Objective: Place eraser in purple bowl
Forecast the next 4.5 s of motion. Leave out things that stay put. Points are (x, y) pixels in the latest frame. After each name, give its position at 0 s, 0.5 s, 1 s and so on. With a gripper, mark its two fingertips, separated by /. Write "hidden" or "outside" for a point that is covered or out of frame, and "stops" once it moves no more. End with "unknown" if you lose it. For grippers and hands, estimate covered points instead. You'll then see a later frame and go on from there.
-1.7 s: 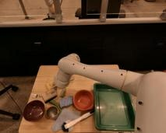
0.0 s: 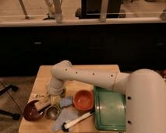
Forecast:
wooden eraser with black felt: (43, 106) (40, 104) (34, 103) (31, 105) (29, 108) (28, 110) (27, 111) (27, 112) (27, 112) (28, 113)
robot's right gripper: (48, 102)/(47, 101) (45, 101)/(44, 100) (40, 100)/(39, 100) (36, 102)/(35, 102) (33, 104)/(32, 104) (32, 106)/(31, 106) (31, 108)/(30, 108) (30, 109)/(29, 109) (34, 111)/(25, 108) (40, 112)/(20, 107)

